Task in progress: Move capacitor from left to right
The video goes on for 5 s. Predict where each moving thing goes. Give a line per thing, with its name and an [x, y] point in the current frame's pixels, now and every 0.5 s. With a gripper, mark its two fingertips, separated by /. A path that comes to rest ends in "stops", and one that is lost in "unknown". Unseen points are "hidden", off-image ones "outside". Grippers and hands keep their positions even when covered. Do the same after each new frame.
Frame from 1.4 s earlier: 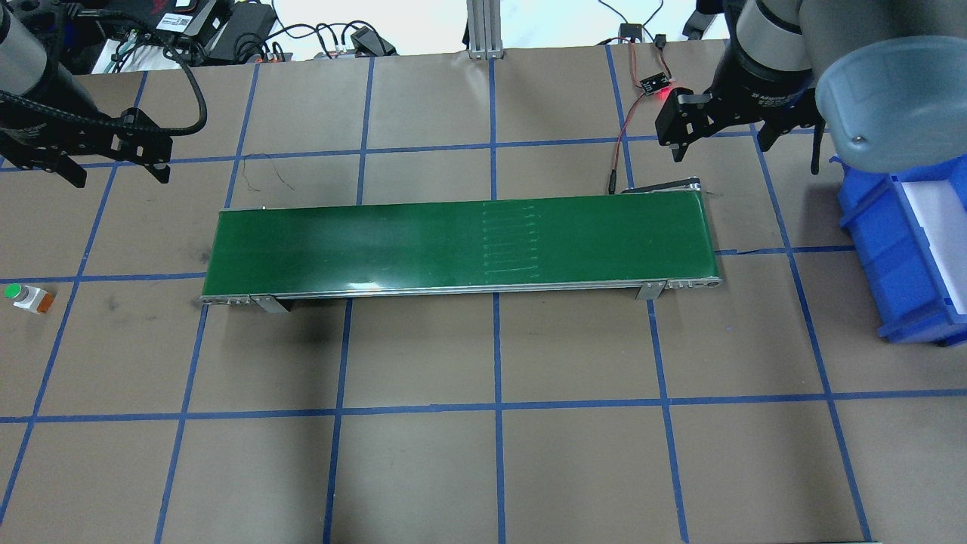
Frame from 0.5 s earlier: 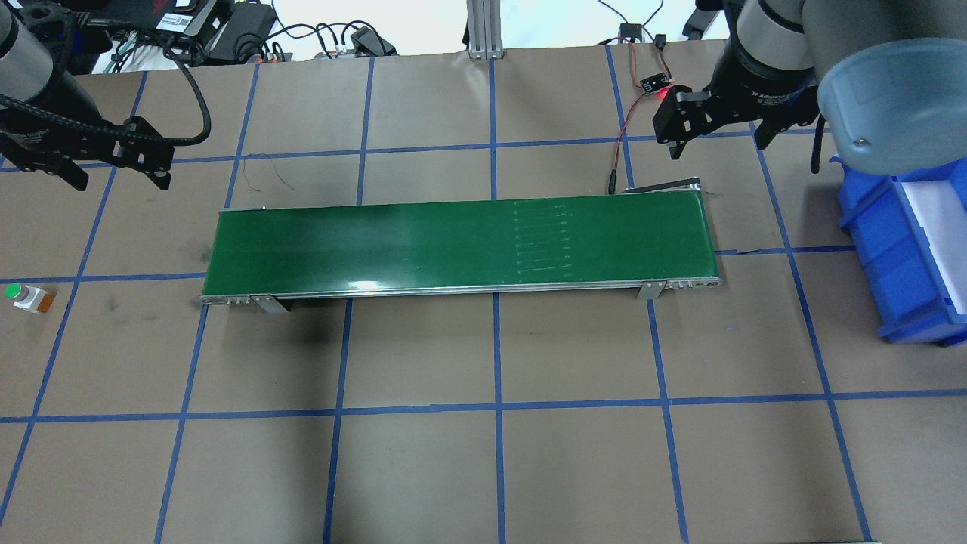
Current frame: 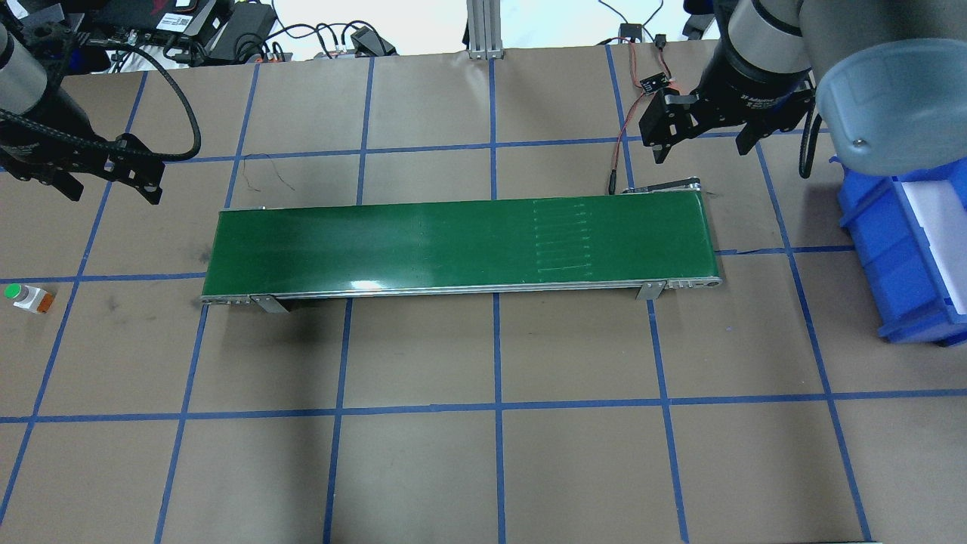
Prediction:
robot's left gripper: [79, 197]/[155, 202] [16, 210]/[97, 211] outside/[20, 250] outside outside outside outside outside outside outside outside
robot's right gripper: [659, 157]/[735, 149] [655, 173]/[728, 161] [649, 177]/[721, 167] [636, 192]/[706, 184] [634, 207]/[698, 198] [625, 228]/[680, 221] [634, 212]/[692, 206] [629, 191]/[690, 186] [608, 197]/[666, 197] [602, 206]/[657, 206] [604, 206]/[658, 207]

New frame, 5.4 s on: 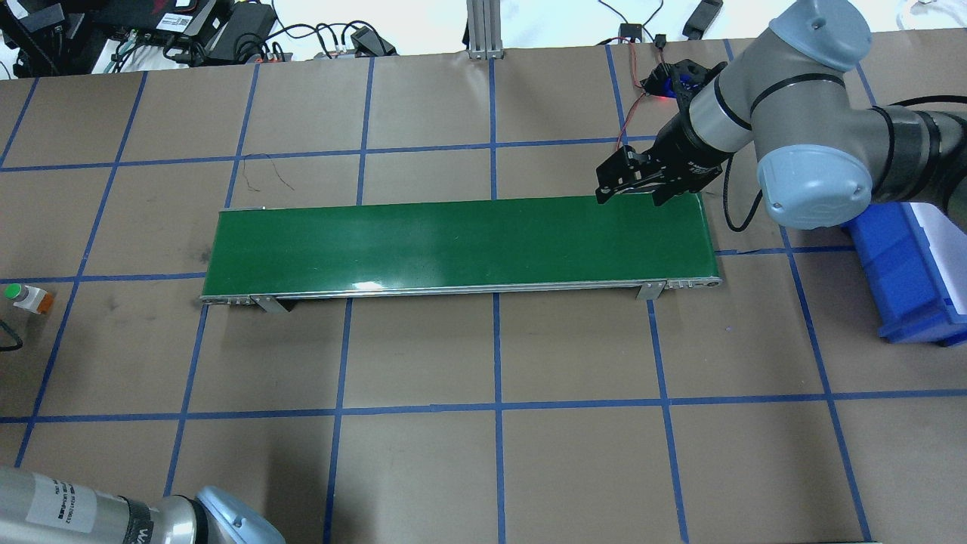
robot's left gripper: outside outside outside outside outside outside outside outside [14, 280]/[44, 274] [86, 266]/[111, 258] [136, 246]/[158, 243]

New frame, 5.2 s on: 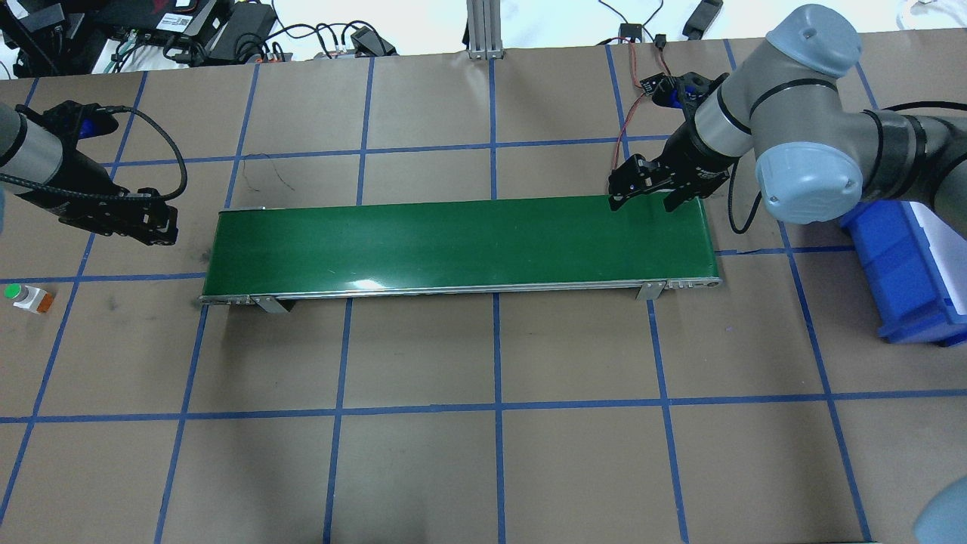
dark cylindrical capacitor: hidden hidden hidden hidden [240, 243] [243, 244] [254, 245] [276, 244] [299, 243] [321, 242] [338, 242]
robot's left gripper: [152, 242]/[172, 240] [174, 243]/[194, 245] [192, 245]/[212, 249] [220, 235]/[239, 234] [222, 240]/[242, 238] [224, 260]/[245, 258] [201, 252]/[252, 248] [165, 229]/[226, 230] [113, 208]/[184, 215] [96, 154]/[176, 166] [117, 131]/[200, 150]

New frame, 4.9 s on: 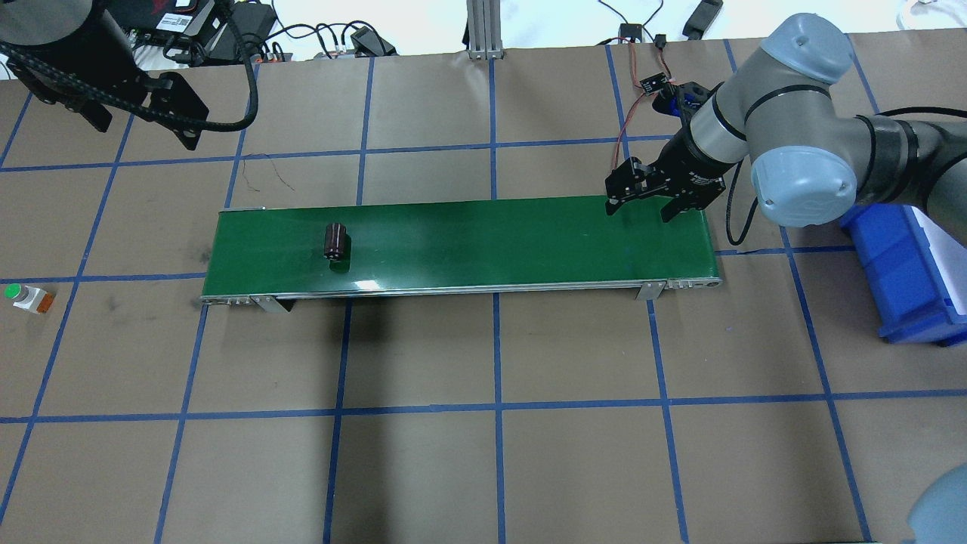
dark cylindrical capacitor: [335, 242] [357, 240] [380, 239] [402, 238] [425, 237] [448, 236] [468, 236] [490, 234] [513, 234] [532, 233] [551, 233]
robot's left gripper: [110, 128]/[194, 147] [167, 158]/[242, 176] [238, 177]/[304, 187] [235, 184]/[303, 193] [216, 205]/[286, 216] [200, 208]/[271, 221] stops

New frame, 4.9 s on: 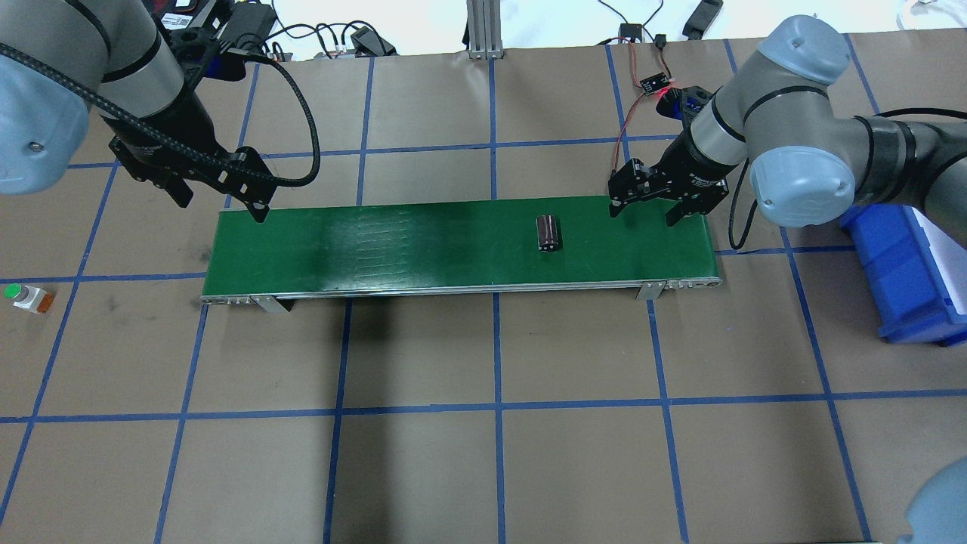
dark cylindrical capacitor: [548, 233] [567, 232] [586, 232] [604, 231] [618, 230] [632, 229] [646, 223] [684, 196] [817, 171] hidden hidden
robot's right gripper: [614, 213]/[666, 222] [611, 215]/[663, 224] [609, 217]/[661, 226] [608, 224]/[659, 233] [609, 226]/[660, 235] [619, 237]/[663, 243] [635, 239]/[655, 241] [672, 210]/[694, 211] [823, 183]/[848, 180] [965, 203]/outside outside

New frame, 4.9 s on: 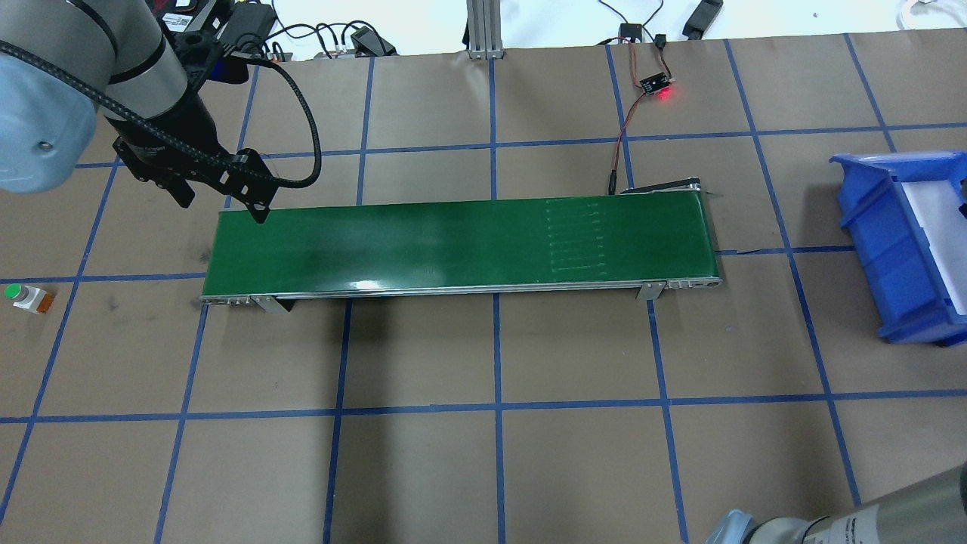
dark cylindrical capacitor: hidden [947, 216] [938, 221] [930, 226] [925, 230] stops
robot's right gripper: outside [946, 227]/outside [936, 242]/[956, 238] [933, 233]/[953, 229] [917, 223]/[965, 215] [951, 200]/outside [963, 178]/outside [872, 149]/[945, 143] [787, 139]/[860, 134] [719, 138]/[792, 137] [660, 150]/[734, 151]

